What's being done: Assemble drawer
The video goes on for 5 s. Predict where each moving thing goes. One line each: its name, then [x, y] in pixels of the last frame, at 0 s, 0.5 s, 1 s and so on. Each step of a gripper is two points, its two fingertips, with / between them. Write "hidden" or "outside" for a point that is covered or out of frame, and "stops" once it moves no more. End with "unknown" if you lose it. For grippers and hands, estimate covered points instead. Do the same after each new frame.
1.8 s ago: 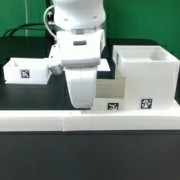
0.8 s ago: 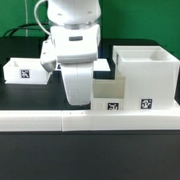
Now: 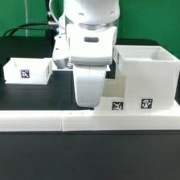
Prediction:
white drawer with knob: [113, 97] [112, 98] [112, 98] [116, 98] [124, 98] [131, 98] [132, 98] [134, 98] stops
gripper: [89, 104]/[89, 83] [78, 101]/[77, 80] [79, 101]/[78, 81] [94, 102]/[91, 79] [106, 102]/[103, 79] [91, 101]/[88, 79] [101, 100]/[100, 78] [94, 101]/[92, 79] [76, 96]/[73, 75] [67, 81]/[65, 65] [65, 78]/[65, 64]

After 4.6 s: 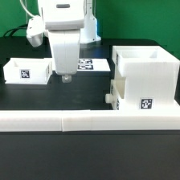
white drawer with knob: [28, 71] [28, 71] [28, 71] [28, 71] [28, 71] [28, 71] [28, 71] [28, 71] [28, 71] [32, 70] [38, 68]
gripper: [66, 79]/[65, 64] [64, 79]/[67, 64] [52, 75]/[65, 63] [46, 64]/[70, 58] [46, 63]/[73, 60] [38, 65]/[63, 64] [39, 65]/[64, 64] [42, 71]/[66, 70] [41, 71]/[65, 70] [51, 71]/[55, 71] [52, 71]/[54, 71]

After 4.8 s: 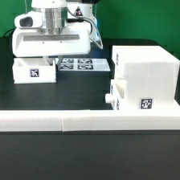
white drawer with knob: [35, 70] [42, 64] [51, 63] [59, 68] [64, 72] [72, 77] [78, 77] [83, 79] [88, 81] [92, 81] [96, 80]
gripper: [52, 71]/[54, 71] [55, 69]/[56, 69] [69, 60]/[71, 59] [76, 67]/[78, 67] [75, 69]/[77, 69] [74, 72]/[75, 72] [72, 73]/[72, 73] [73, 74]/[73, 73] [75, 76]/[75, 75] [76, 76]/[76, 75] [81, 76]/[81, 76]

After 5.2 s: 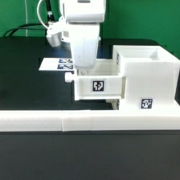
white drawer with knob: [97, 80] [99, 80] [100, 81] [100, 81] [102, 81] [104, 81] [106, 81] [107, 81] [109, 81] stops
gripper: [83, 75]/[83, 74] [83, 76]/[83, 75] [85, 77]/[85, 77] [86, 77]/[85, 77] [87, 77]/[87, 77] [91, 77]/[90, 77] [92, 77]/[92, 76] [91, 77]/[91, 76] [91, 78]/[90, 77] [91, 77]/[90, 76] [95, 78]/[92, 69]

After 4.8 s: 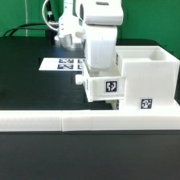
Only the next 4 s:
white drawer with knob: [109, 80] [109, 80] [109, 80] [109, 80] [113, 80] [118, 80] [127, 79] [137, 78] [136, 78]
gripper: [92, 79]/[90, 73] [95, 69]/[91, 59] [76, 58]/[73, 48] [69, 64]/[65, 53] [59, 76]/[57, 63] [71, 81]/[70, 67] [93, 82]/[92, 67] [101, 82]/[102, 67] [70, 77]/[71, 61]

